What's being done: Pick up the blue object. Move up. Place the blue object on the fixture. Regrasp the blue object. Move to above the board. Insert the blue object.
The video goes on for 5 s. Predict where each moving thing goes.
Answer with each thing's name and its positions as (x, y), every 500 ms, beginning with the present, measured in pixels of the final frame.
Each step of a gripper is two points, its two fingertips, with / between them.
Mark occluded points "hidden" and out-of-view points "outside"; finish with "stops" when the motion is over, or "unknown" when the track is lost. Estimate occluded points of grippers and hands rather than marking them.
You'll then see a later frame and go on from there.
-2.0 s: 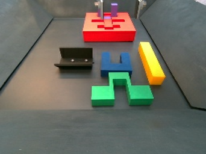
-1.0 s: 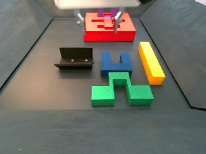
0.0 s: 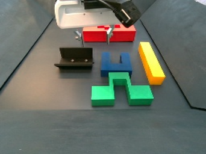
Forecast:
blue U-shaped block: (116, 65) (116, 65) (116, 65) (116, 65) (117, 65) (117, 65) (117, 64) (118, 64) (119, 63) (118, 62) (117, 60)
gripper: (82, 45)/(106, 43) (87, 50)/(110, 48) (92, 53)/(114, 52) (92, 55)/(115, 54) (95, 57)/(117, 56) (96, 58)/(118, 57) (98, 59)/(119, 58) (97, 57)/(119, 57) (103, 56)/(113, 56) (101, 55)/(111, 55) (101, 54)/(111, 54)

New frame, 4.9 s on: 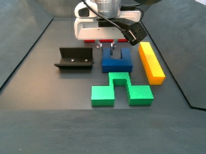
blue U-shaped block: (117, 61) (118, 55) (118, 51) (112, 45) (96, 34) (86, 29) (80, 28) (75, 29) (74, 33) (73, 42) (73, 51)
gripper: (101, 53)/(110, 53) (101, 54)/(111, 54) (102, 43)/(112, 43) (95, 38)/(106, 38) (81, 21)/(92, 23) (72, 15)/(83, 17) (64, 15)/(75, 17) (60, 16)/(71, 17) (59, 19)/(70, 20) (57, 32)/(68, 32) (56, 38)/(67, 39)

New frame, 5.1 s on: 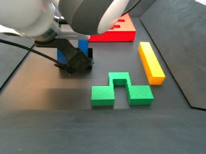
gripper: (56, 39)/(67, 40) (50, 39)/(74, 41) (49, 39)/(73, 40) (44, 37)/(67, 36) (47, 34)/(69, 31) (49, 32)/(71, 29) (45, 23)/(68, 20) (42, 21)/(64, 23) (40, 16)/(62, 20) (43, 21)/(66, 22) (47, 25)/(70, 25)

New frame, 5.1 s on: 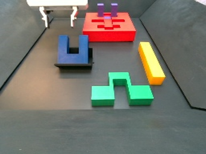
blue U-shaped block: (73, 50) (73, 50) (73, 50) (73, 50) (72, 50) (72, 50) (71, 50) (67, 50) (67, 46) (67, 40) (66, 35)
gripper: (48, 27)/(71, 27) (50, 35)/(73, 34) (53, 38)/(75, 36) (48, 40)/(70, 38) (43, 38)/(66, 37) (45, 40)/(67, 40) (46, 40)/(69, 40) (52, 39)/(62, 39) (54, 39)/(64, 39) (56, 40)/(66, 40) (48, 15)/(59, 15)

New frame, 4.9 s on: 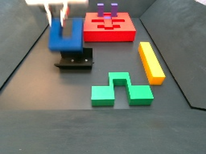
blue U-shaped block: (66, 35) hidden hidden hidden hidden hidden hidden hidden hidden hidden (109, 8)
gripper: (50, 24)/(61, 24) outside outside outside outside outside outside outside outside outside outside

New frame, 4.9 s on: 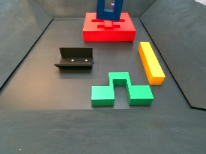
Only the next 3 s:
blue U-shaped block: (109, 7) (109, 11) (109, 14) (109, 15) (108, 15) (109, 16) (110, 16)
gripper: outside outside/(105, 1) (95, 2)/(104, 3) (96, 3)/(105, 4) (94, 4)/(103, 4) (94, 4)/(103, 4) (96, 5)/(105, 5)

